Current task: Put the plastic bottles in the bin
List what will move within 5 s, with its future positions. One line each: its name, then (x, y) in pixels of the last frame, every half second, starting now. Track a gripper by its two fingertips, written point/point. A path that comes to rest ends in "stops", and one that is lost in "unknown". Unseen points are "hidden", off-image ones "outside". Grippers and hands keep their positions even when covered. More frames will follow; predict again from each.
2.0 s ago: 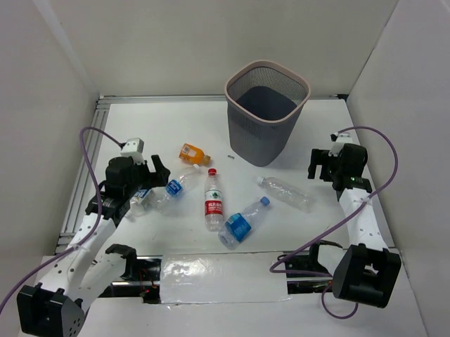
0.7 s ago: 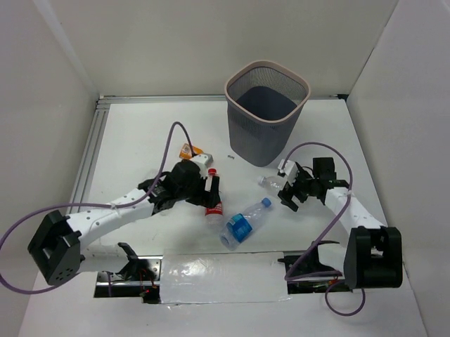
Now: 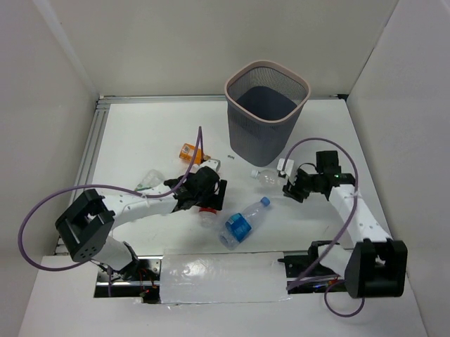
clear unlabelled bottle: (279, 182) (258, 117) (248, 95) hidden hidden hidden hidden hidden hidden hidden hidden
red-label bottle with red cap: (210, 198) (210, 198) (209, 198) (211, 188) (236, 92) (265, 99) (251, 119) hidden hidden hidden hidden
blue-label bottle with blue cap: (243, 224) (243, 224) (243, 224) (243, 224) (243, 224) (243, 224) (243, 224) (243, 224) (227, 184) (237, 96) (264, 105)
robot's left gripper: (199, 197)/(221, 202) (201, 196)/(222, 202) (199, 201)/(220, 207) (206, 200)/(218, 203) (233, 102)/(247, 106) (257, 76)/(280, 80) (220, 88)/(245, 95) (164, 176)/(187, 180) (163, 173)/(185, 182) (163, 161)/(185, 170) (173, 174)/(192, 185)
robot's right gripper: (283, 194)/(287, 182) (257, 121)/(263, 103) (250, 94)/(268, 76) (281, 108)/(298, 88) (282, 192)/(288, 169) (276, 203)/(278, 177) (260, 218)/(249, 195) (259, 222)/(248, 207) (245, 190)/(242, 181) (248, 116)/(251, 104) (260, 110)/(275, 90)

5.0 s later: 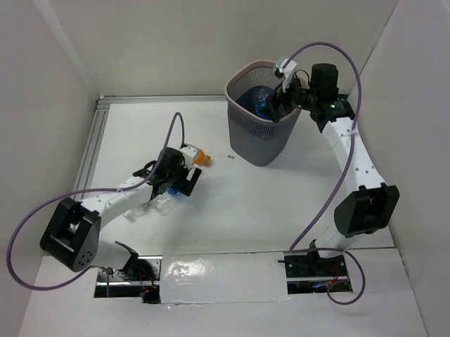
blue-label bottle with white cap: (176, 189) (184, 187) (232, 107) (262, 90) (271, 113) (270, 118) (270, 123) stops
small orange bottle: (194, 155) (194, 155) (194, 155) (194, 155) (194, 156) (194, 156) (194, 157) (193, 135) (210, 106) (255, 111) hidden
robot's left gripper: (174, 175)/(192, 186) (189, 175)/(199, 182) (230, 96)/(240, 108) (261, 61)/(276, 66) (225, 67)/(248, 76) (133, 164)/(160, 164) (126, 176)/(153, 175) (135, 176)/(158, 179) (140, 180)/(163, 184) (139, 179)/(161, 184) (145, 180)/(155, 182)
robot's right gripper: (260, 109)/(275, 90) (279, 119)/(282, 114) (295, 165)/(295, 165) (288, 186)/(297, 168) (259, 200)/(259, 175) (205, 181)/(210, 160) (184, 168)/(193, 149) (190, 161)/(195, 149) (196, 90)/(206, 75) (244, 92)/(264, 79) (265, 106)/(283, 94)

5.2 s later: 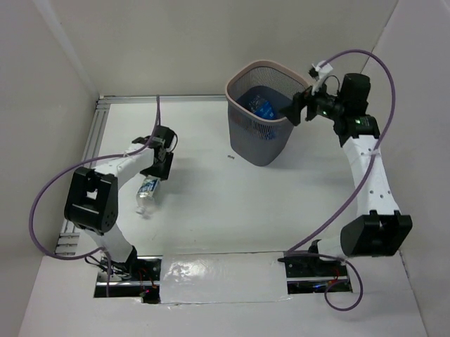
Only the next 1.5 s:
clear bottle with green and white label: (150, 187) (217, 112) (265, 95) (274, 109)
robot's left gripper: (148, 175)/(161, 178) (214, 81)/(226, 88) (264, 68)/(277, 72) (250, 66)/(273, 76)
robot's right gripper: (280, 110)/(296, 97) (282, 170)/(282, 170) (279, 195)/(283, 179) (278, 201)/(289, 182)

